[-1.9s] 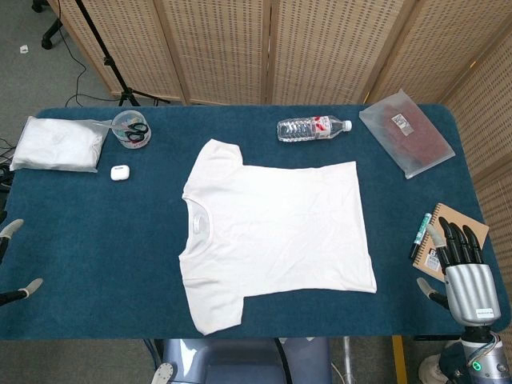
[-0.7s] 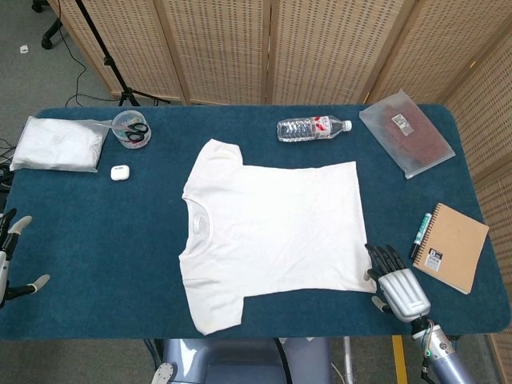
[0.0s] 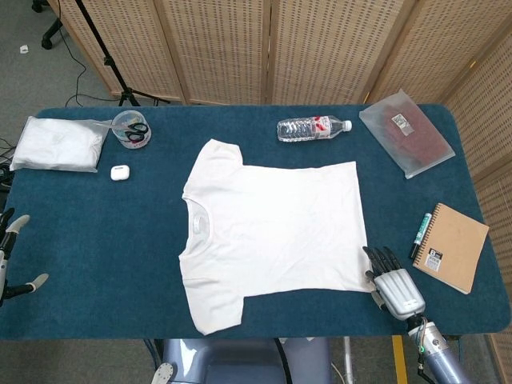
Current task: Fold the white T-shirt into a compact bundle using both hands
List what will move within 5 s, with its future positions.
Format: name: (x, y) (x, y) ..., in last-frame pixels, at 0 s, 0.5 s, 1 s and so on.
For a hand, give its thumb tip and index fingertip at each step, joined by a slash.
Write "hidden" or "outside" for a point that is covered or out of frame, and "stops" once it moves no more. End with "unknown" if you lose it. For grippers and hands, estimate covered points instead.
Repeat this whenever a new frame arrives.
white T-shirt: (270, 232) (270, 232) (270, 232) (270, 232) (270, 232) (270, 232) (270, 232) (269, 232) (268, 231) (260, 239) (254, 249)
left robot hand: (47, 275)/(29, 216) (49, 276)/(30, 217) (99, 292)/(102, 242) (163, 323)/(183, 301) (185, 329)/(200, 312) (195, 330)/(206, 318) (199, 330)/(204, 324) (196, 325)/(196, 322) (185, 316)/(183, 313) (172, 329)/(171, 326) (161, 343)/(159, 340)
right robot hand: (372, 292)/(368, 282) (371, 294)/(369, 286) (366, 289)/(364, 284) (367, 287)/(366, 282) (369, 287)/(368, 282) (369, 286)/(368, 282) (369, 287)/(367, 282) (370, 286)/(368, 282) (366, 289)/(364, 285) (357, 307)/(356, 303) (354, 325)/(353, 321)

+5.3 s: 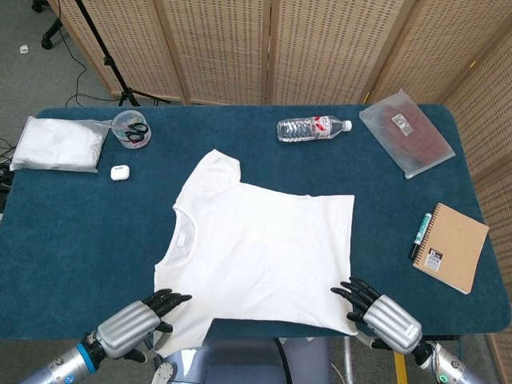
white T-shirt: (251, 257) (251, 259) (252, 242) (251, 229) (253, 222) (254, 220) stops
left robot hand: (155, 353)/(152, 349) (158, 348)/(157, 344) (167, 284)/(166, 280) (173, 228)/(172, 224) (176, 206)/(177, 202) (182, 196)/(182, 192) (185, 182)/(185, 178) (191, 172)/(191, 169) (201, 166)/(201, 163) (197, 161)/(195, 113) (173, 169)/(172, 117)
right robot hand: (357, 335)/(355, 332) (358, 334)/(357, 330) (359, 278)/(357, 274) (353, 229)/(352, 225) (351, 208)/(350, 205) (356, 202)/(351, 179) (376, 215)/(371, 175) (391, 226)/(389, 183) (398, 229)/(398, 186) (394, 233)/(391, 190) (387, 245)/(374, 205)

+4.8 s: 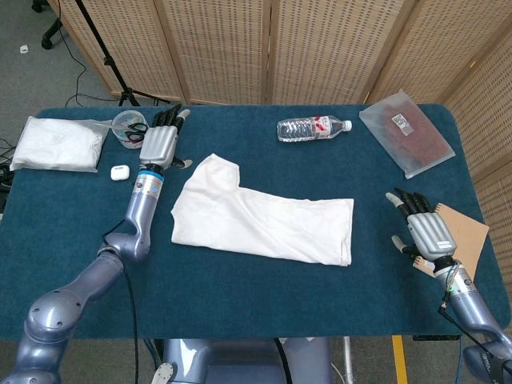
white T-shirt: (255, 217) (255, 217) (255, 217) (255, 217) (255, 217) (255, 217) (255, 217) (260, 220) (277, 228) (306, 241) (312, 245)
left robot hand: (191, 161)/(189, 110) (145, 182)/(147, 127) (83, 215)/(74, 157) (78, 223)/(63, 165) (78, 223)/(63, 164) (79, 222)/(65, 165) (79, 222)/(65, 164) (79, 223)/(66, 165) stops
right robot hand: (393, 237)/(386, 194) (378, 258)/(354, 223) (370, 278)/(338, 248) (358, 274)/(337, 251) (355, 268)/(337, 251) (348, 266)/(333, 252) (342, 264)/(332, 255) (350, 264)/(345, 259) (377, 269)/(373, 266) (411, 275)/(406, 273) (395, 270)/(390, 267)

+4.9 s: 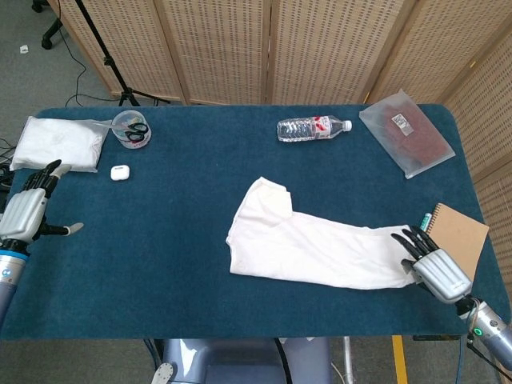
white T-shirt: (316, 246) (294, 241) (283, 238) (278, 237) stops
right robot hand: (412, 273)/(407, 270) (327, 257)/(322, 254) (277, 245)/(272, 242) (253, 250)/(248, 246) (238, 258)/(233, 255) (233, 259)/(225, 253) (244, 243)/(219, 212) (273, 226)/(257, 199) (283, 226)/(266, 202) (281, 227)/(263, 206) (278, 228)/(264, 213)

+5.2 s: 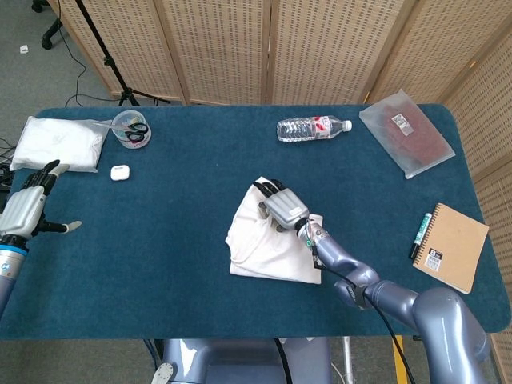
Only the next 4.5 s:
right robot hand: (277, 228)/(265, 217) (272, 221)/(265, 213) (265, 219)/(258, 211) (255, 215)/(246, 210) (258, 222)/(234, 179) (271, 230)/(250, 201) (281, 253)/(256, 232) (268, 260)/(241, 243) (256, 268)/(229, 252) (252, 268)/(222, 250)

